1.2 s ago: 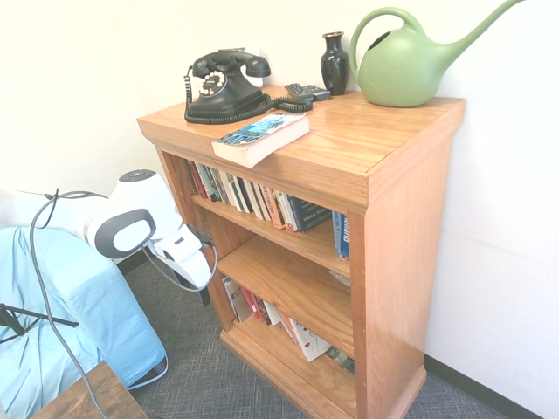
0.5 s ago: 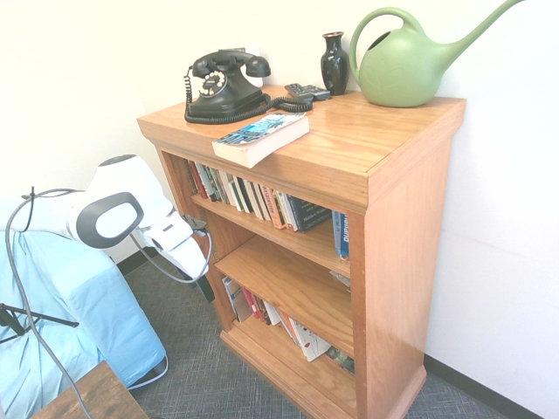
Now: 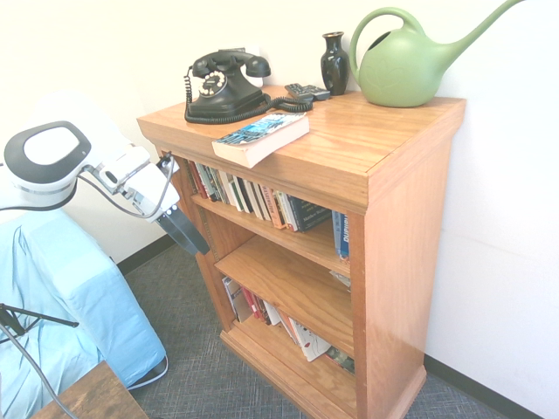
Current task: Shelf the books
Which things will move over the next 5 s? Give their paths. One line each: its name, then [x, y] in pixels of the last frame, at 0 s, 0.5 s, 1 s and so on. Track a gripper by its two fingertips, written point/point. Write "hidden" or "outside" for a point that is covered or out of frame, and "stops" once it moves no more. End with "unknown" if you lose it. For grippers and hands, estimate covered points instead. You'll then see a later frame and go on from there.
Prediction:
blue paperback book: [261, 138] [261, 138] [261, 138] [261, 138] [261, 138] [262, 138] [262, 137] [262, 133] [244, 136] [195, 170] [210, 246]
gripper: [204, 248]/[195, 249] [199, 194]/[200, 217] [201, 156]/[208, 189] [230, 136]/[235, 171] [245, 130]/[249, 164] [252, 133]/[256, 167] [255, 140]/[258, 165] [258, 146]/[259, 155] [235, 148]/[236, 155] [183, 198]/[183, 200] [202, 283]/[200, 281]

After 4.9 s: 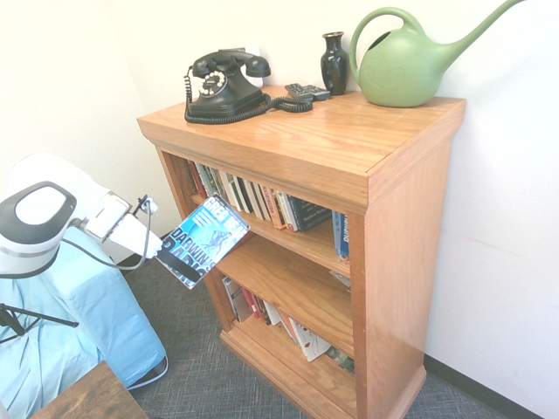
blue paperback book: [203, 241] [236, 248] [258, 242] [272, 236] [287, 231] [294, 224] [297, 219] [302, 217] [310, 215] [308, 214] [299, 212]
gripper: [195, 274]/[194, 273] [230, 287]/[227, 285] [259, 272]/[255, 270] [273, 266]/[270, 265] [287, 261]/[283, 260] [295, 250]/[291, 249] [301, 243]/[296, 242] [305, 235]/[301, 234] [314, 229]/[310, 228] [310, 229]/[306, 228] [300, 226]/[295, 225]

